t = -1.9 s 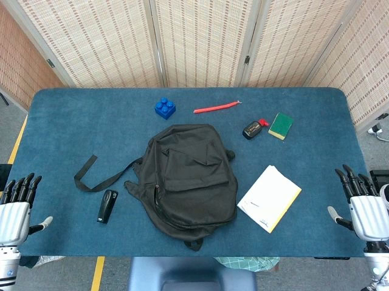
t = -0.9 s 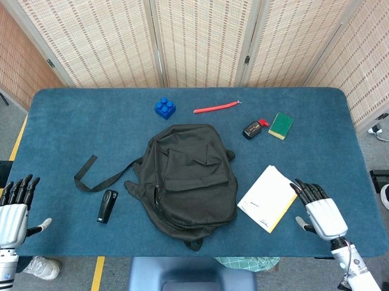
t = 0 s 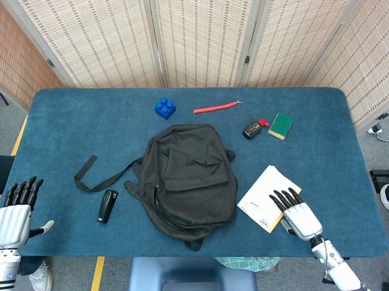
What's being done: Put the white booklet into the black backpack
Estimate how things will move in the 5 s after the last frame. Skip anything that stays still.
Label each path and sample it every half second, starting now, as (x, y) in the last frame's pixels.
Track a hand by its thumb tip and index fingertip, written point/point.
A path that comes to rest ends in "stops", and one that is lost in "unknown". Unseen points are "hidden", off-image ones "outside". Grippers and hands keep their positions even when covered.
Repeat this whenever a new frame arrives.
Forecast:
white booklet: (269, 199) (269, 199) (269, 199) (268, 197) (262, 189) (257, 184) (258, 184) (258, 186) (260, 183) (271, 170) (286, 157)
left hand: (53, 221)/(43, 179) (54, 222)/(44, 180) (54, 222)/(44, 180) (53, 222)/(44, 181) (53, 222)/(43, 181) (54, 222)/(44, 181) (57, 222)/(47, 181) (58, 222)/(49, 180) (60, 219)/(52, 178) (79, 210)/(79, 168) (118, 212)/(134, 174)
right hand: (281, 221)/(270, 195) (283, 219)/(270, 195) (282, 218)/(270, 194) (279, 213)/(267, 190) (270, 206)/(257, 182) (264, 201)/(250, 176) (262, 201)/(248, 179) (262, 201)/(255, 189) (267, 198)/(263, 191) (283, 186)/(280, 177) (299, 178)/(296, 166)

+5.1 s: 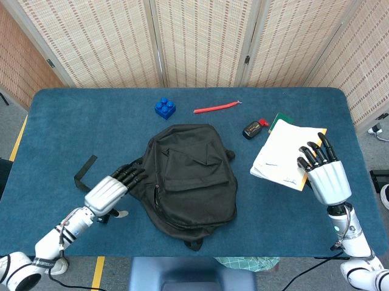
white booklet: (289, 155) (292, 157) (293, 158) (291, 159) (286, 163) (266, 181) (230, 204) (203, 209) (189, 203) (187, 194) (191, 188)
left hand: (127, 213)/(146, 176) (159, 225)/(185, 194) (173, 225)/(193, 196) (179, 214)/(190, 191) (179, 199)/(185, 184) (173, 173)/(175, 162) (168, 155)/(167, 143) (169, 153)/(168, 142) (167, 153)/(165, 142) (164, 152)/(162, 140) (162, 152)/(160, 139)
right hand: (301, 176)/(299, 164) (305, 178)/(303, 166) (306, 179)/(303, 168) (305, 180)/(302, 169) (302, 185)/(299, 174) (286, 202)/(283, 192) (252, 219)/(249, 210) (221, 220)/(218, 212) (205, 211)/(202, 205) (199, 202)/(196, 195) (201, 196)/(195, 182)

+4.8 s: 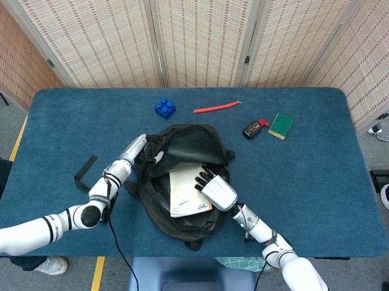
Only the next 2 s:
left hand: (162, 152)/(160, 139) (162, 152)/(160, 139) (163, 155)/(161, 144) (163, 161)/(162, 148) (161, 173)/(164, 153)
right hand: (198, 196)/(196, 187) (204, 195)/(195, 174) (215, 202)/(202, 177) (231, 209)/(216, 181) (265, 216)/(251, 187)

